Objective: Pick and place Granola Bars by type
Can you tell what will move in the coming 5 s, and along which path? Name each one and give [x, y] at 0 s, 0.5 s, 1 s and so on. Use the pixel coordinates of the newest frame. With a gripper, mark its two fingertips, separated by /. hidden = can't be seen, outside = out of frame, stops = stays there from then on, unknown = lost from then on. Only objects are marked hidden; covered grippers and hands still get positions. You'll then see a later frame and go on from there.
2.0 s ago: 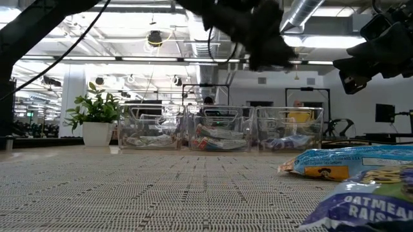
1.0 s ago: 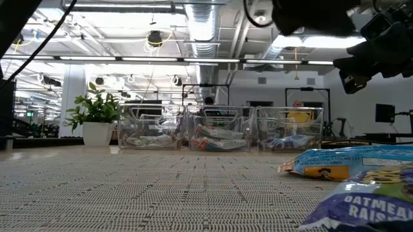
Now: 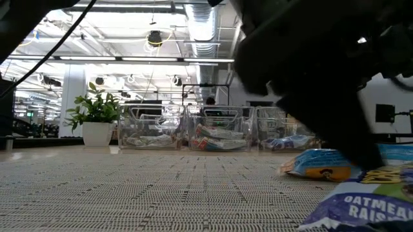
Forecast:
blue granola bar: [357, 163] hidden hidden hidden [321, 9] [261, 50] [200, 85] [178, 95] [168, 106] [159, 128] [154, 139]
robot's left gripper: [375, 158]/[379, 169] [351, 167]/[352, 171] [398, 83]/[399, 83] outside outside [261, 61]/[261, 61] [184, 89]/[184, 89] [174, 93]/[174, 93] [163, 104]/[164, 104] [163, 106]/[166, 104] [190, 85]/[193, 81]

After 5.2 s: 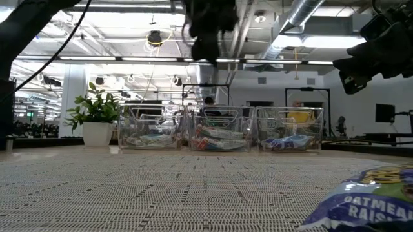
robot's left gripper: [214, 67]/[215, 59] outside outside [294, 11]/outside [291, 51]/[322, 8] [312, 34]/outside [196, 64]/[195, 42] [125, 93]/[118, 81] [112, 83]/[103, 75] [104, 78]/[94, 72] [104, 69]/[93, 62]

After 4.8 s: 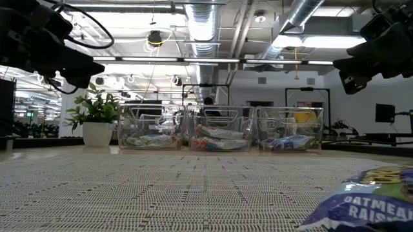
robot's right gripper: [347, 56]/[336, 65] [347, 56]/[336, 64] [347, 52]/[337, 62] [342, 28]/[342, 44] [383, 45]/[380, 62] outside outside outside outside outside [365, 55]/[365, 56]

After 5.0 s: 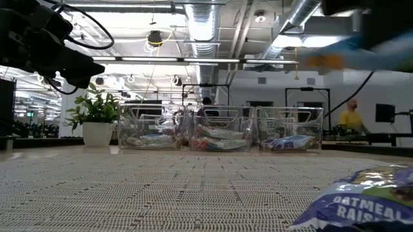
blue granola bar: [365, 56] [235, 12] [210, 28] [186, 34] [170, 67] [164, 96] [153, 134] [150, 138] stops
robot's right gripper: [365, 55]/[365, 56] [230, 18]/[231, 18] [207, 28]/[207, 29] [187, 30]/[188, 31] [168, 60]/[168, 61] [167, 91]/[168, 91] [165, 90]/[169, 91] [166, 18]/[170, 27] outside outside outside

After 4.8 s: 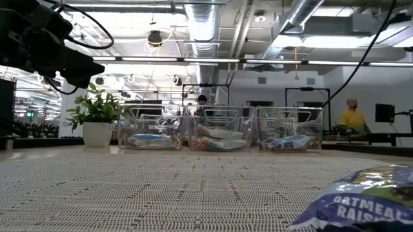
purple oatmeal raisin bar: [367, 200] [367, 200] [367, 200] [372, 203] [361, 200] [250, 46] [192, 8] [213, 39] [249, 70] [267, 89] [274, 96]
robot's right gripper: outside outside/[353, 11] outside/[390, 142] outside/[398, 179] outside/[407, 180] [254, 11]/[246, 22] outside [209, 41]/[212, 42] [247, 74]/[249, 74] [268, 93]/[271, 93] [273, 98]/[276, 98]

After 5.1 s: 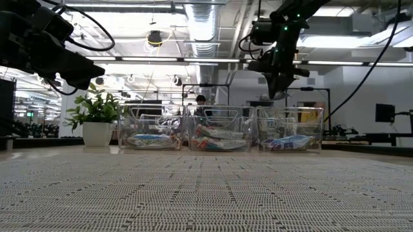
purple oatmeal raisin bar: [275, 97] [290, 141] stops
robot's right gripper: [273, 98]/[277, 98] [263, 91]/[272, 92] [258, 68]/[263, 73] [312, 71]/[304, 82] [341, 77]/[326, 87] [341, 84]/[328, 94] stops

